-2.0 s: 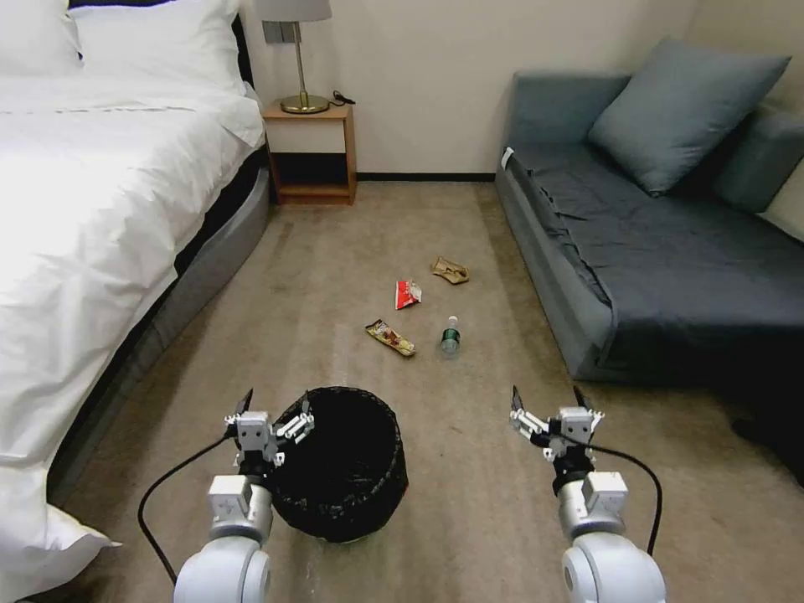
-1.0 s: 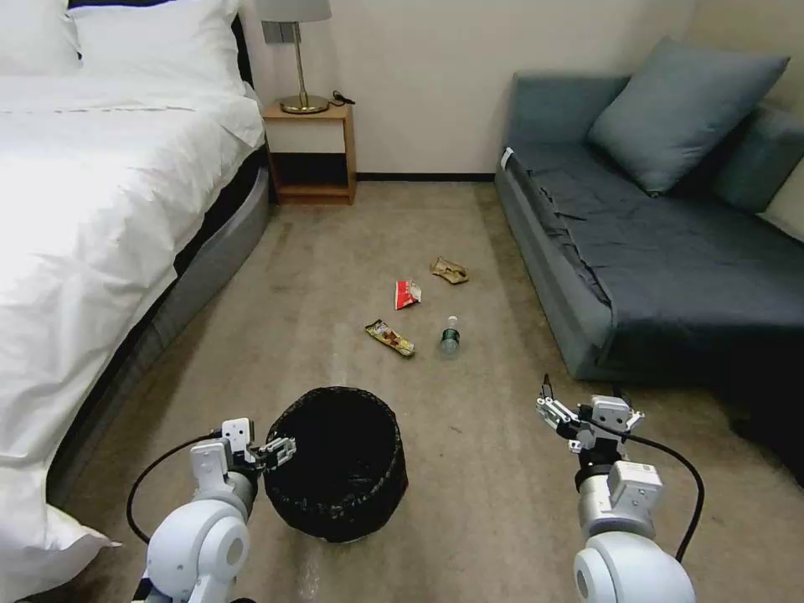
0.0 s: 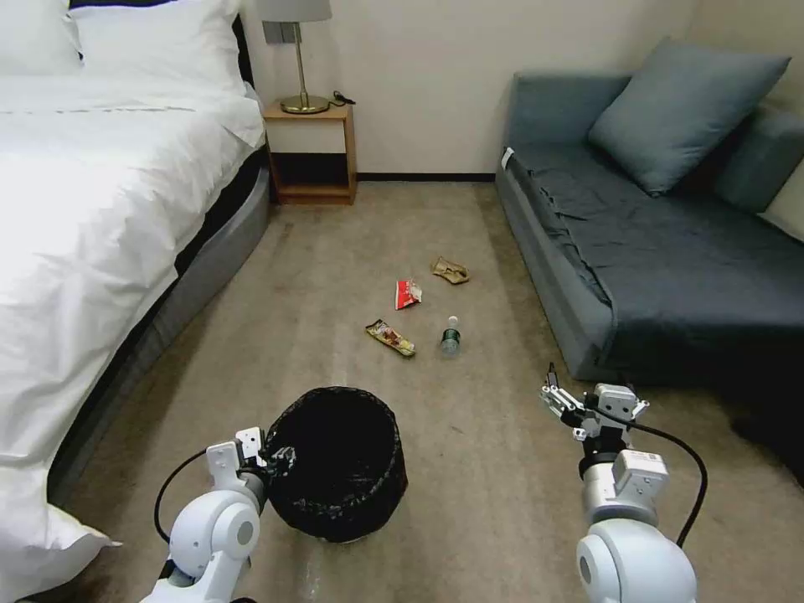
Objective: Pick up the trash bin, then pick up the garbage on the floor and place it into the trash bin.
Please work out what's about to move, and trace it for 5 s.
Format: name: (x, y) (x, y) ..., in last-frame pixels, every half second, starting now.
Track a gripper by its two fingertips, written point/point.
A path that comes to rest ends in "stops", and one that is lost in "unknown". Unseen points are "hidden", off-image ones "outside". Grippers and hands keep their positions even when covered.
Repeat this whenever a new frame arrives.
black trash bin: (337, 465) (334, 462) (323, 454) (305, 442) (287, 431) (277, 425) (272, 423) (269, 418) stops
plastic bottle with green label: (451, 338) (451, 338) (451, 340) (452, 345) (452, 350) (457, 380) (462, 418) (465, 443) (469, 469) stops
yellow snack wrapper: (391, 338) (391, 338) (391, 340) (391, 345) (391, 351) (390, 381) (389, 420) (389, 445) (388, 471) stops
red and white wrapper: (407, 295) (407, 295) (407, 297) (407, 300) (407, 304) (408, 327) (410, 355) (410, 373) (410, 391) stops
crumpled brown paper: (450, 270) (450, 270) (450, 272) (450, 275) (451, 279) (455, 298) (459, 323) (461, 338) (464, 353) stops
robot's left gripper: (262, 456)/(292, 449) (279, 457)/(282, 456) (254, 430)/(256, 430) (218, 415)/(220, 414) (219, 415)/(222, 415) (208, 413)/(211, 412) stops
robot's right gripper: (620, 378)/(553, 368) (625, 377)/(558, 366) (636, 362)/(568, 350) (624, 359)/(558, 349) (605, 359)/(541, 353) (597, 361)/(533, 356) (594, 362)/(531, 357) (582, 362)/(522, 361) (506, 439)/(459, 434) (491, 473)/(448, 472) (494, 474)/(458, 473)

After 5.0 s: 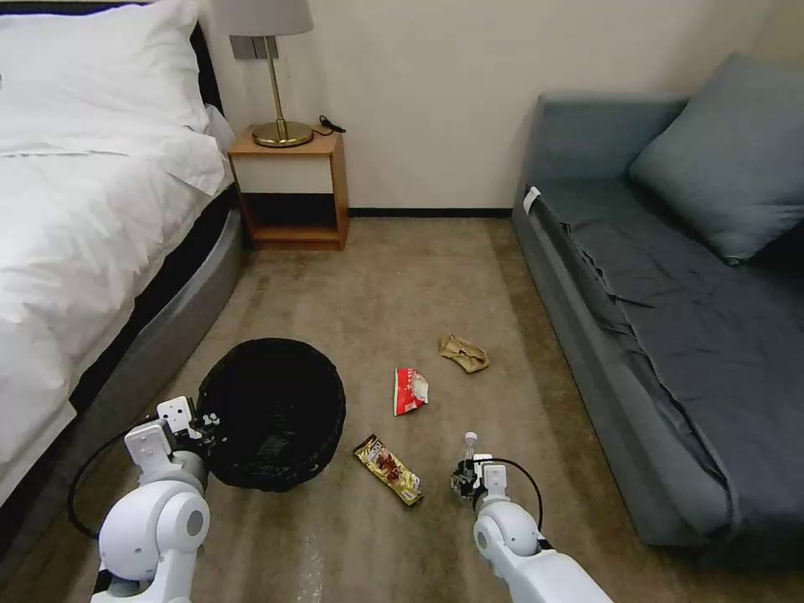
black trash bin: (271, 415) (273, 416) (274, 418) (279, 420) (285, 423) (290, 425) (281, 423) (272, 421) (266, 420) stops
plastic bottle with green label: (469, 469) (469, 437) (470, 404) hidden hidden hidden hidden hidden (278, 438) stops
yellow snack wrapper: (388, 471) (388, 471) (388, 471) (388, 471) (388, 471) (388, 471) (388, 471) (388, 471) (388, 485) (387, 508) (387, 511)
red and white wrapper: (410, 391) (410, 391) (410, 391) (410, 391) (410, 391) (410, 391) (410, 391) (410, 391) (410, 400) (410, 416) (410, 418)
crumpled brown paper: (464, 353) (464, 353) (464, 353) (464, 353) (464, 353) (464, 353) (464, 353) (464, 353) (465, 361) (467, 374) (467, 376)
robot's left gripper: (208, 412)/(210, 411) (208, 413)/(210, 412) (211, 415)/(213, 414) (227, 423)/(229, 422) (227, 423)/(229, 422) (228, 420)/(230, 420) (220, 420)/(222, 419) (208, 418)/(210, 418) stops
robot's right gripper: (494, 474)/(458, 473) (485, 477)/(469, 477) (474, 418)/(465, 417) (362, 368)/(352, 369) (302, 418)/(284, 423) (327, 413)/(280, 425) (498, 283)/(442, 284) (640, 335)/(564, 323) (611, 349)/(539, 340) (597, 342)/(527, 335) (472, 409)/(424, 421)

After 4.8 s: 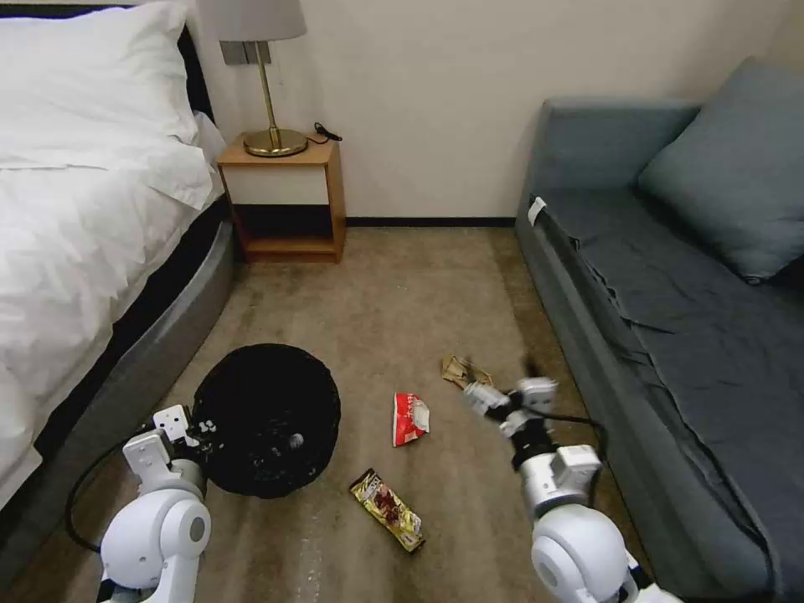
robot's left gripper: (204, 419)/(206, 418) (195, 418)/(197, 417) (188, 423)/(190, 422) (188, 425)/(190, 424) (192, 427)/(194, 426) stops
robot's right gripper: (518, 365)/(463, 368) (425, 468)/(382, 488) (414, 498)/(377, 529) (414, 503)/(380, 538) (412, 493)/(380, 529) (407, 489)/(377, 528) (400, 500)/(375, 544) (400, 503)/(377, 547) (407, 492)/(385, 534) (409, 492)/(391, 527) (406, 501)/(396, 521)

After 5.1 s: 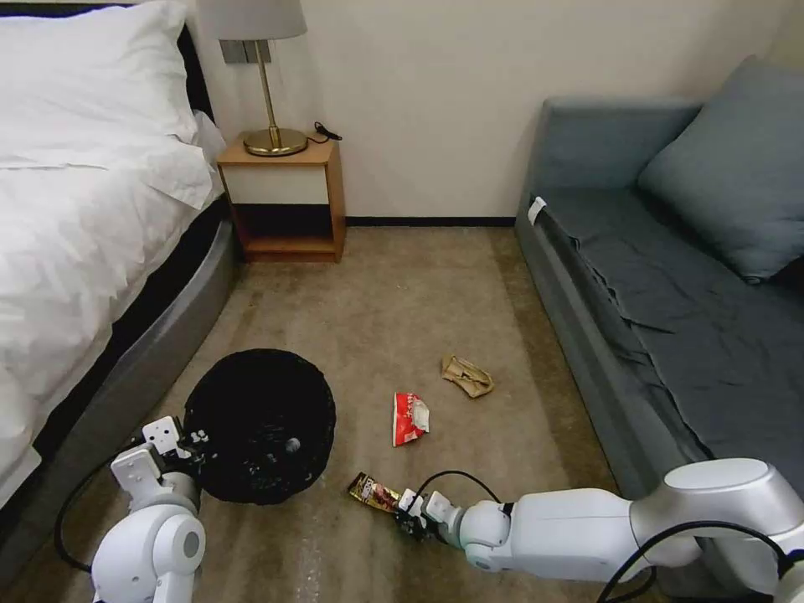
black trash bin: (260, 426) (260, 427) (266, 424) (273, 422) (278, 419) (278, 418) (279, 416) (271, 413) (265, 411) stops
plastic bottle with green label: (274, 443) (274, 445) (281, 442) (287, 439) (293, 437) (292, 435) (292, 434) (284, 430) (278, 428) stops
yellow snack wrapper: (387, 501) (391, 494) (367, 447) (343, 401) (323, 369) (315, 394) (308, 419) (298, 425) (293, 423) stops
red and white wrapper: (410, 418) (410, 418) hidden hidden hidden hidden (410, 418) (410, 418) (410, 418) (410, 432) (411, 455)
crumpled brown paper: (467, 376) (467, 376) (467, 376) (467, 376) (467, 376) (467, 376) (467, 376) (467, 376) (467, 376) (469, 387) (472, 406)
robot's left gripper: (196, 429)/(198, 428) (196, 429)/(198, 428) (197, 425)/(199, 425) (205, 425)/(207, 424) (215, 419)/(216, 418) (216, 419)/(218, 418) (217, 417)/(218, 416) (202, 415)/(204, 414) stops
robot's right gripper: (404, 503)/(397, 517) (405, 504)/(404, 504) (420, 462)/(420, 462) (431, 331)/(431, 332) (324, 393)/(324, 394) (293, 413)/(283, 420) (374, 297)/(335, 316) (586, 248)/(512, 259) (613, 349)/(534, 342) (574, 368)/(500, 363) (573, 361)/(500, 357)

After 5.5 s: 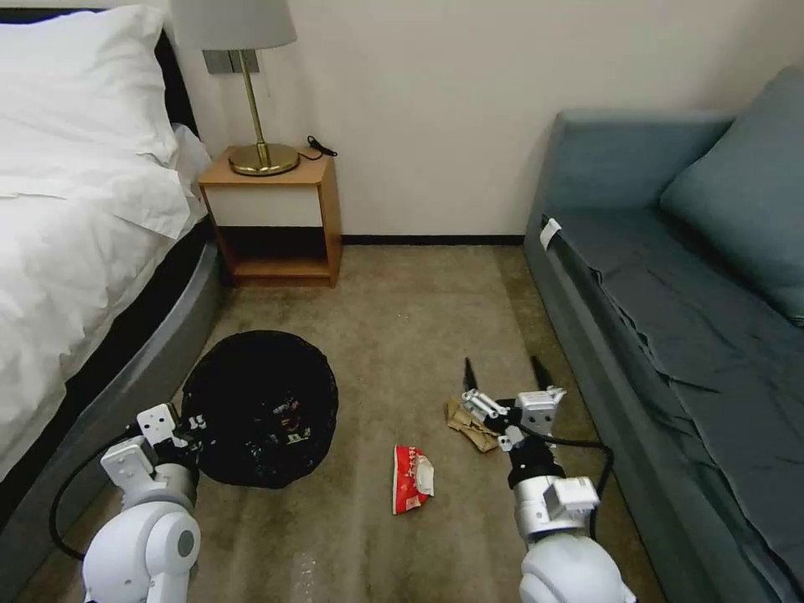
black trash bin: (260, 410) (256, 402) (258, 405) (258, 406) (260, 409) (262, 410) (262, 410) (261, 411) (264, 413) (270, 418) (280, 418)
red and white wrapper: (412, 479) (412, 479) (412, 479) (412, 479) (412, 479) (412, 479) (413, 478) (415, 477) (433, 420) (432, 333) (336, 389)
robot's left gripper: (195, 412)/(197, 411) (183, 400)/(185, 399) (189, 407)/(192, 406) (192, 409)/(194, 408) (195, 410)/(197, 409) (196, 409)/(198, 409) (197, 411)/(199, 410) (196, 412)/(198, 411) (196, 412)/(198, 411) (204, 418)/(206, 417) (216, 418)/(218, 417)
robot's right gripper: (541, 360)/(475, 361) (476, 398)/(427, 404) (439, 440)/(394, 453) (444, 463)/(404, 480) (437, 467)/(399, 487) (435, 466)/(402, 483) (437, 470)/(411, 485) (428, 473)/(423, 476) (432, 457)/(431, 457) (448, 340)/(447, 340) (328, 381)/(328, 381)

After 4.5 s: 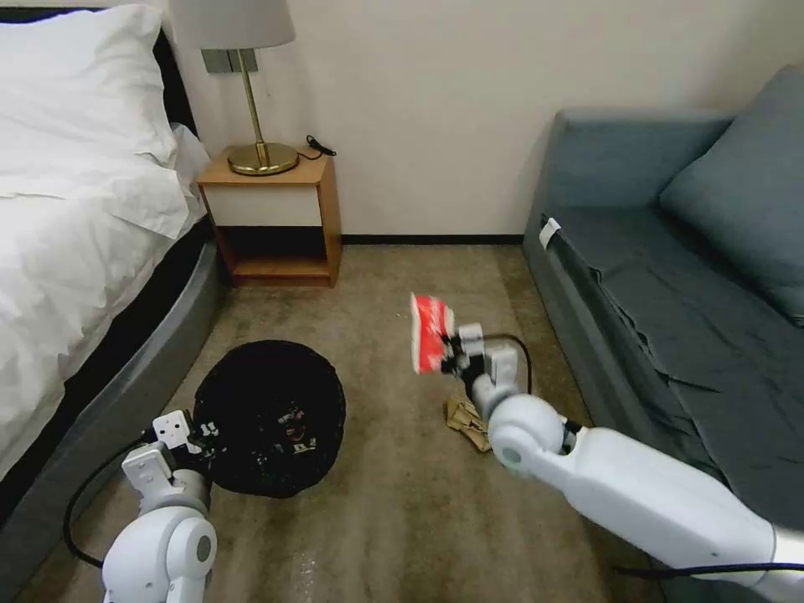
red and white wrapper: (432, 333) (336, 389) (277, 424) (275, 426) (275, 427) (278, 426) (281, 425) (283, 425) (280, 428) stops
robot's left gripper: (204, 418)/(206, 417) (216, 418)/(218, 417) (222, 417)/(224, 417) (221, 416)/(223, 415) (204, 418)/(206, 417) (209, 416)/(211, 415) (211, 415)/(213, 414) (215, 417)/(217, 416) (215, 421)/(217, 421) (209, 423)/(211, 422) (208, 422)/(210, 421)
robot's right gripper: (448, 340)/(447, 340) (328, 381)/(328, 381) (306, 411)/(295, 417) (372, 348)/(333, 361) (536, 292)/(473, 298) (584, 348)/(513, 347) (546, 355)/(485, 358) (498, 348)/(464, 375) (510, 391)/(491, 424) (483, 404)/(467, 436) (479, 418)/(472, 432)

